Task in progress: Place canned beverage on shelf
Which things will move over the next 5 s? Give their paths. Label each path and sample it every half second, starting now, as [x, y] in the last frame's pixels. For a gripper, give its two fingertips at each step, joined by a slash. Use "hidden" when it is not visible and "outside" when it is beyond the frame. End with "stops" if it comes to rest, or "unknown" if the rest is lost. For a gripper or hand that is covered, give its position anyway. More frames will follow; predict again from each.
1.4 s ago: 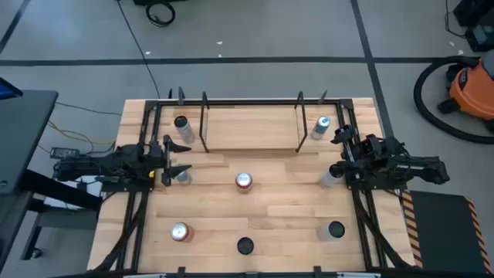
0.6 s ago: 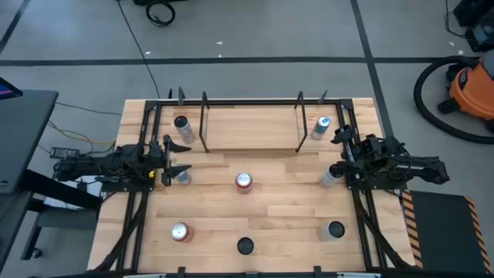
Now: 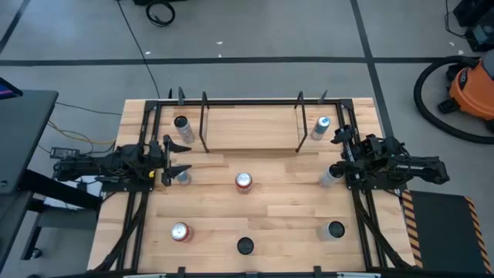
robot's left gripper: [192, 150]/[192, 166] [192, 150]/[192, 166] [192, 150]/[192, 166] [192, 150]/[192, 166] [192, 150]/[192, 166] [192, 150]/[192, 166] [191, 149]/[192, 166] [191, 149]/[192, 166] [191, 147]/[191, 163] [180, 135]/[182, 153] [182, 120]/[188, 136]
robot's right gripper: [337, 160]/[330, 140] [337, 160]/[330, 140] [337, 160]/[330, 140] [337, 160]/[330, 140] [337, 160]/[330, 140] [337, 160]/[330, 140] [337, 156]/[331, 136] [333, 153]/[329, 133] [324, 144]/[323, 127] [323, 126]/[328, 111] [317, 112]/[329, 99]

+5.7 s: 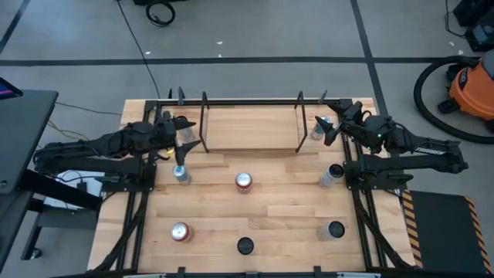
slim blue and silver can: [320, 128] [320, 128] [320, 128] [320, 128] [320, 128] [320, 128] [320, 128] [320, 125] [318, 106] [311, 83] [293, 92]
robot's right gripper: [315, 116]/[326, 105] [316, 120]/[330, 112] [313, 121]/[328, 117] [314, 122]/[329, 118] [314, 120]/[329, 116] [318, 124]/[333, 119] [318, 125]/[330, 121] [317, 123]/[328, 119] [319, 100]/[330, 95] [311, 77]/[322, 72] [288, 87]/[299, 81]

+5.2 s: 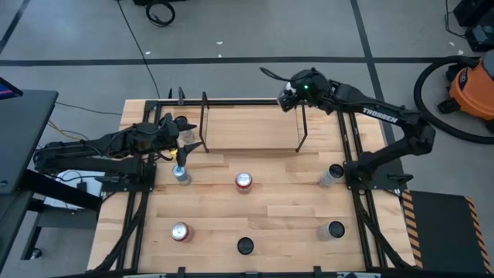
slim blue and silver can: [286, 96] [284, 104] [284, 108] [283, 111] stops
robot's right gripper: [284, 91]/[295, 85] [284, 98]/[295, 94] [280, 105]/[291, 101] [281, 105]/[292, 101] [282, 106]/[293, 102] [281, 106]/[293, 101] [279, 106]/[292, 100] [277, 109]/[289, 102] [278, 110]/[289, 102] [277, 102]/[288, 93] [278, 104]/[285, 94]

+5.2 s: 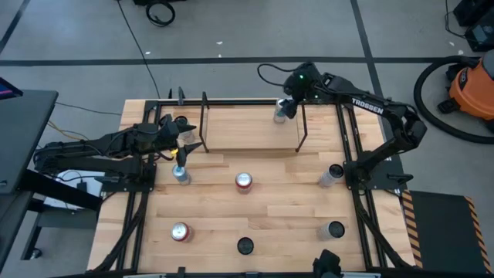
robot's right gripper: [279, 104]/[286, 93] [279, 108]/[285, 97] [278, 108]/[285, 96] [279, 108]/[286, 97] [278, 111]/[284, 101] [278, 108]/[285, 100] [278, 110]/[287, 103] [281, 108]/[291, 102] stops

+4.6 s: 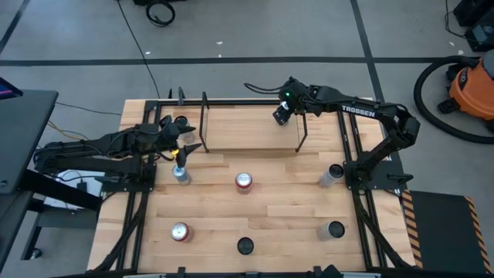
robot's right gripper: [280, 111]/[290, 103] [279, 108]/[291, 99] [279, 104]/[291, 96] [277, 107]/[288, 98] [273, 115]/[283, 105] [261, 126]/[269, 113] [258, 130]/[267, 116] [256, 142]/[265, 125] [248, 166]/[254, 146] [244, 187]/[240, 167] [246, 185]/[239, 165]

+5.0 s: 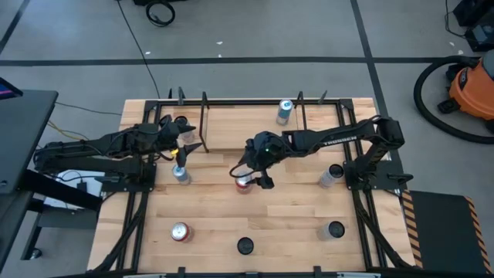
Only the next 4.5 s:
red soda can: [244, 183] [244, 183] [244, 183] [244, 183] [242, 176] [246, 156] [256, 124] [263, 112] stops
robot's right gripper: [246, 185]/[239, 165] [247, 188]/[240, 169] [246, 190]/[239, 171] [244, 191]/[238, 173] [242, 188]/[240, 174] [241, 159]/[243, 143] [253, 125]/[259, 112] [259, 114]/[266, 103] stops

